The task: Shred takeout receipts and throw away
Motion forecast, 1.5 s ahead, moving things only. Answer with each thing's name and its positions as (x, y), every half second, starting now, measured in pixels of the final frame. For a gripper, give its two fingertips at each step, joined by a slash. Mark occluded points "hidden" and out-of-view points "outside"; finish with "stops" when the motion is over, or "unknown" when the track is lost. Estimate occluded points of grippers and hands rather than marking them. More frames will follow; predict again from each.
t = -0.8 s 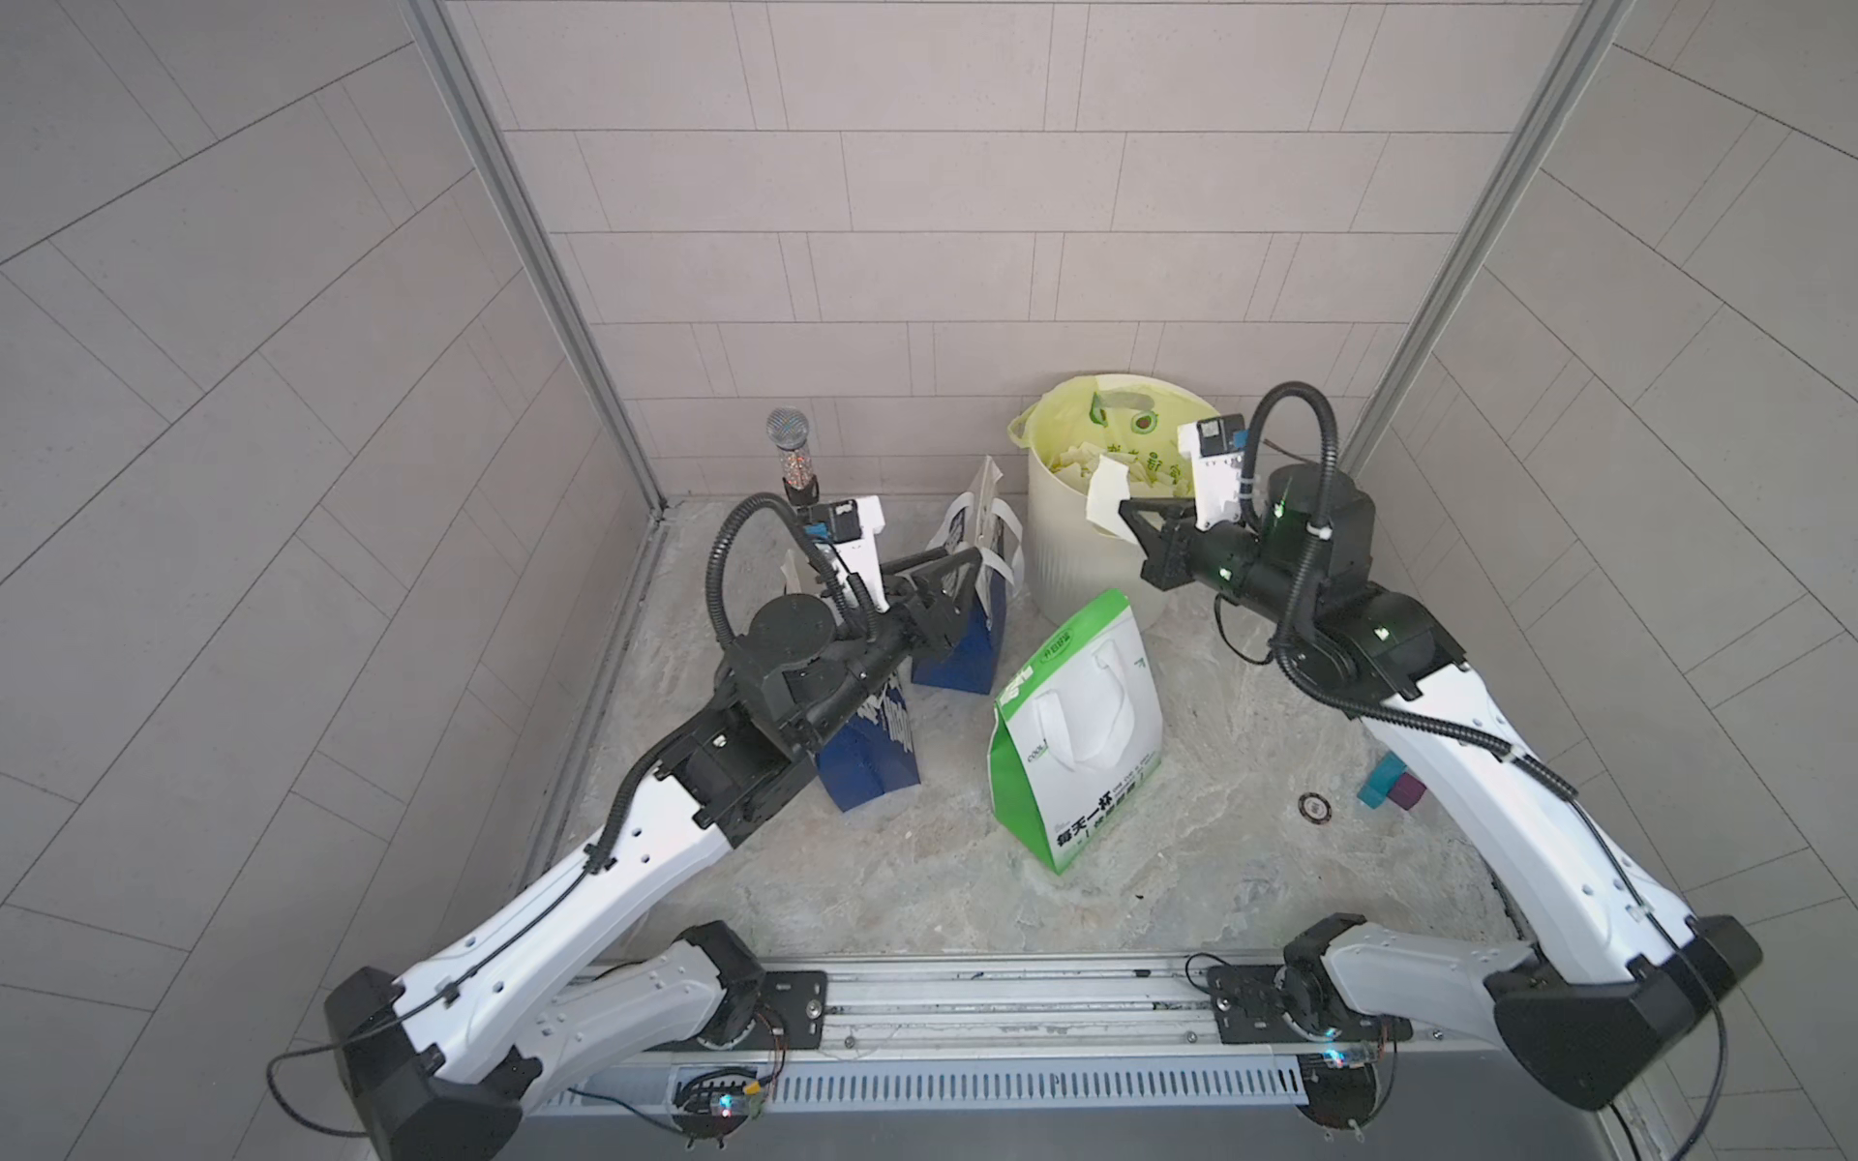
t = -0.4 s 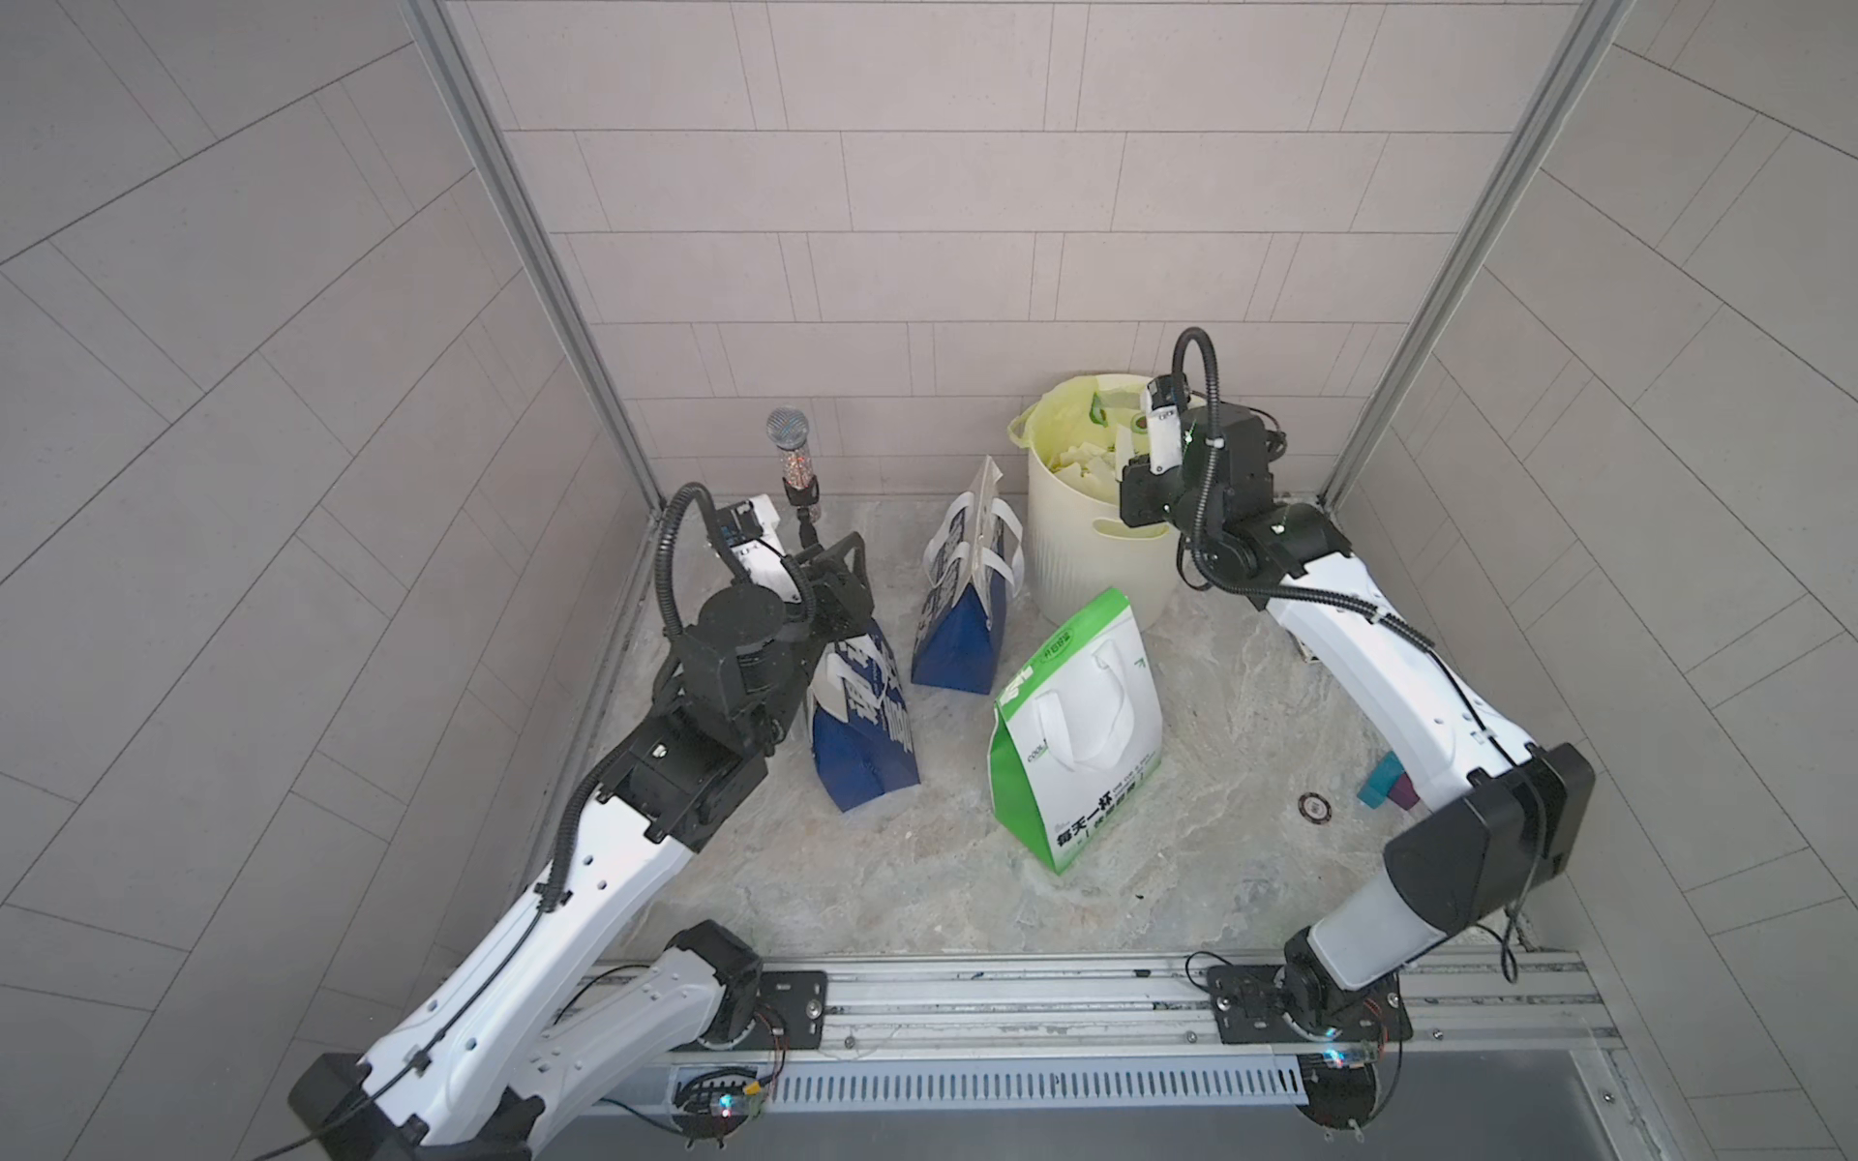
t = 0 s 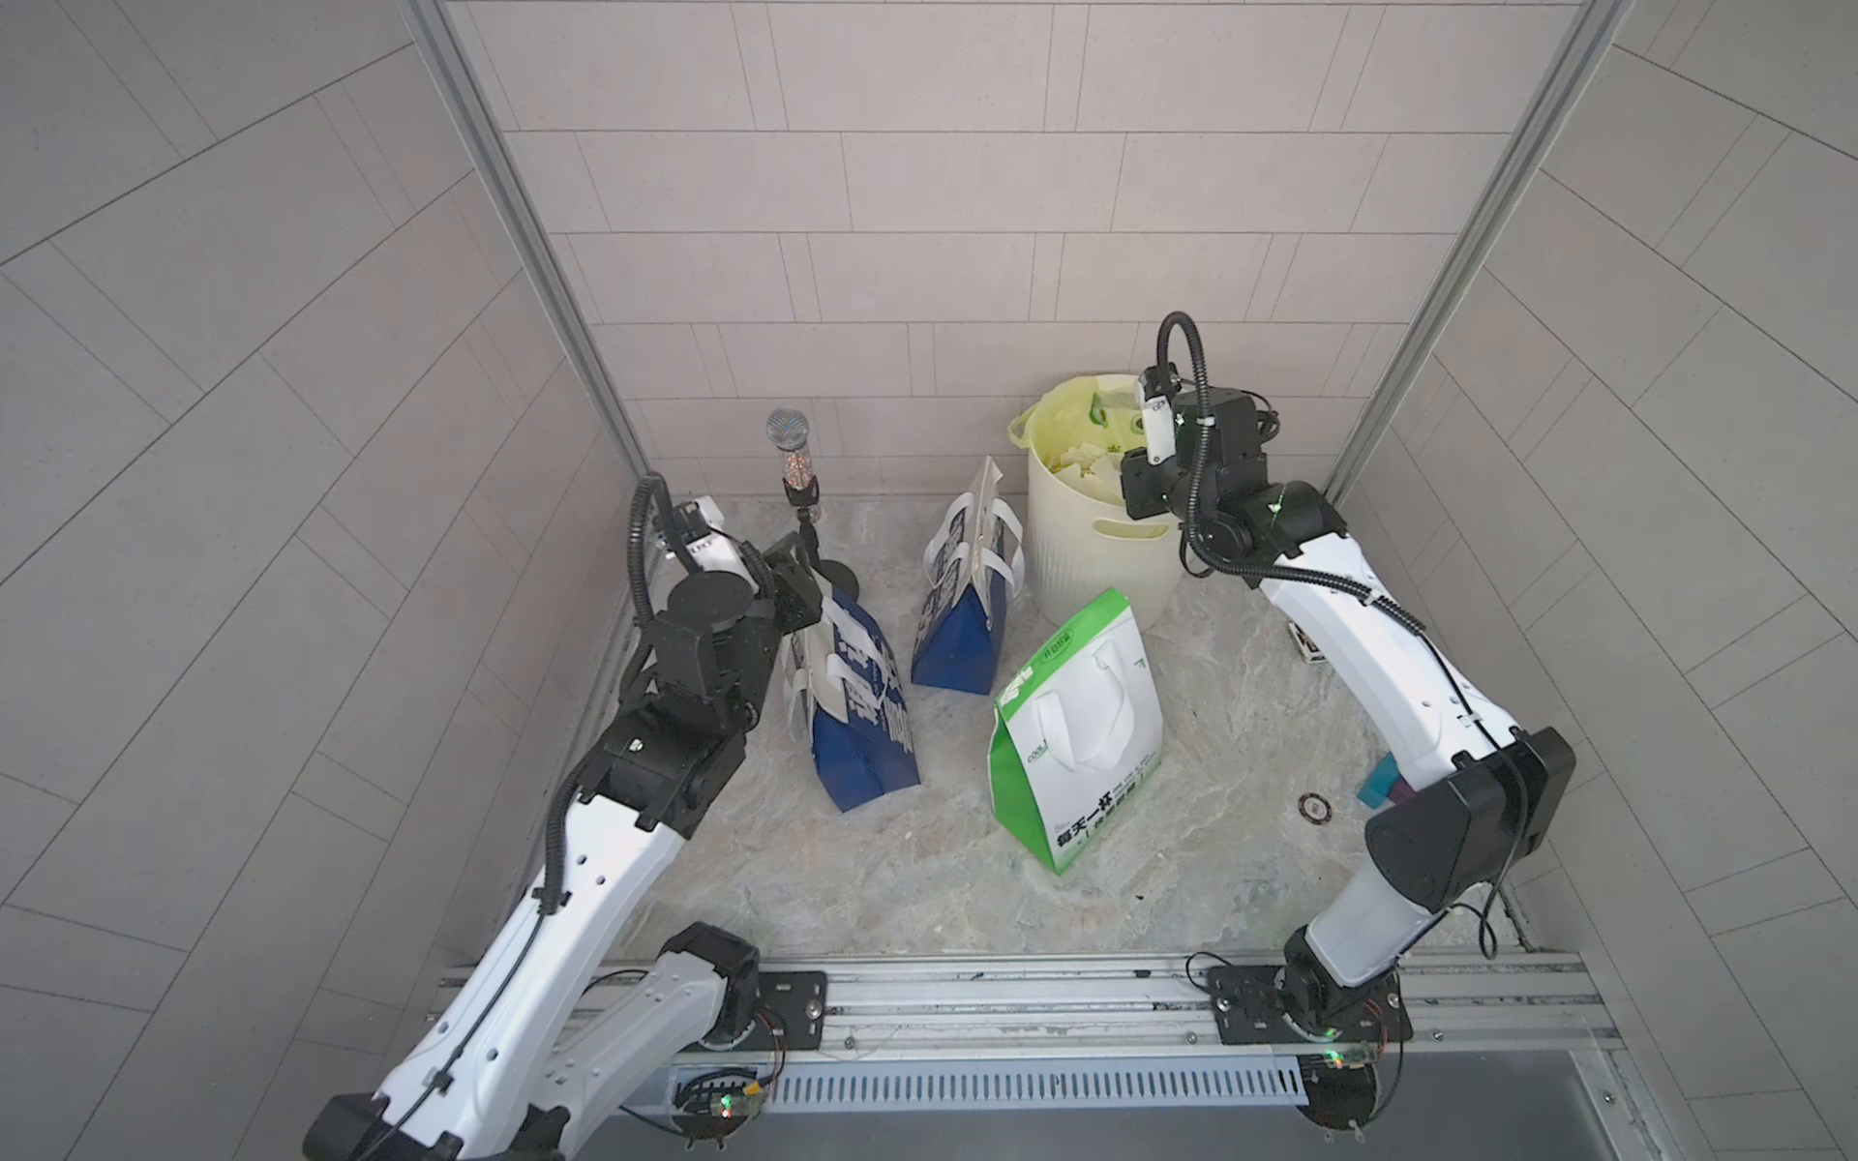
robot's left gripper: (755, 554)/(795, 536) (637, 643)/(679, 612) (626, 722)/(700, 676) (682, 694)/(755, 669)
robot's right gripper: (1131, 459)/(1157, 452) (1260, 600)/(1306, 599) (1219, 670)/(1273, 672) (1219, 656)/(1289, 664)

